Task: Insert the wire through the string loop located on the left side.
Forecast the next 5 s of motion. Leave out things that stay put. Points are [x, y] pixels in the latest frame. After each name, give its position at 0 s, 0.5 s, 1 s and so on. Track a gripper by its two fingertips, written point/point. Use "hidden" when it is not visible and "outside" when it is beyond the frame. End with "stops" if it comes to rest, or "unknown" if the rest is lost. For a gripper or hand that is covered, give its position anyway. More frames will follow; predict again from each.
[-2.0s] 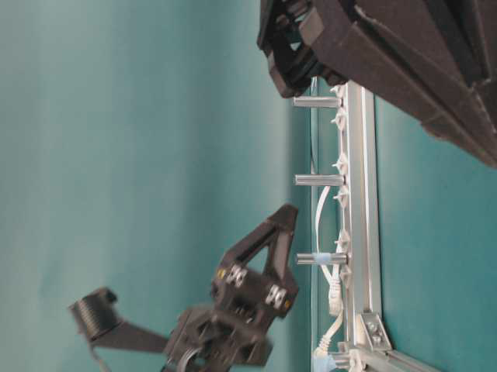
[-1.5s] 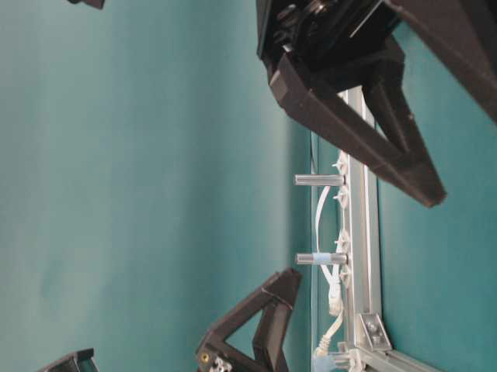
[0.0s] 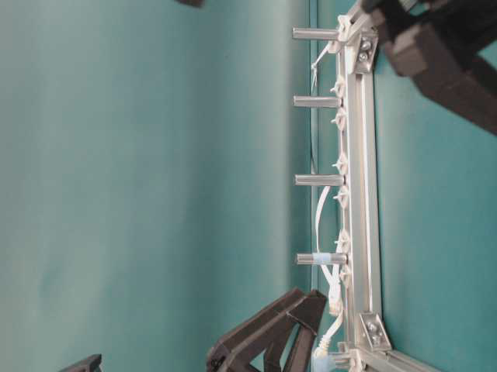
left gripper: [298, 289]/[320, 293] [304, 292]/[327, 297] [310, 295]/[334, 301] [313, 296]/[338, 303] [314, 295]/[339, 304] [315, 296]/[340, 304] [316, 296]/[341, 305] [317, 296]/[343, 305] [319, 297]/[345, 306] [319, 297]/[346, 307] [323, 301]/[349, 311]

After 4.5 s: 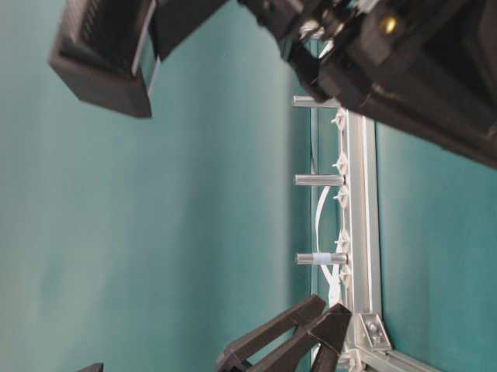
black USB cable: hidden [494, 225] [490, 167] [490, 167] [488, 167] [480, 174] [478, 205] hidden hidden hidden hidden
left gripper: [319, 297]/[346, 307] [323, 301]/[349, 311] [326, 303]/[353, 314] [326, 303]/[353, 314] [324, 308]/[351, 320] [318, 332]/[344, 345] [313, 360]/[339, 370] outside outside outside outside
right gripper: [495, 172]/[495, 171] [495, 181]/[495, 181] [495, 188]/[492, 188] [495, 188]/[490, 189] [494, 190]/[489, 191] [485, 205]/[480, 206] [484, 249]/[478, 249] [495, 305]/[492, 304] [495, 357]/[495, 355] outside outside

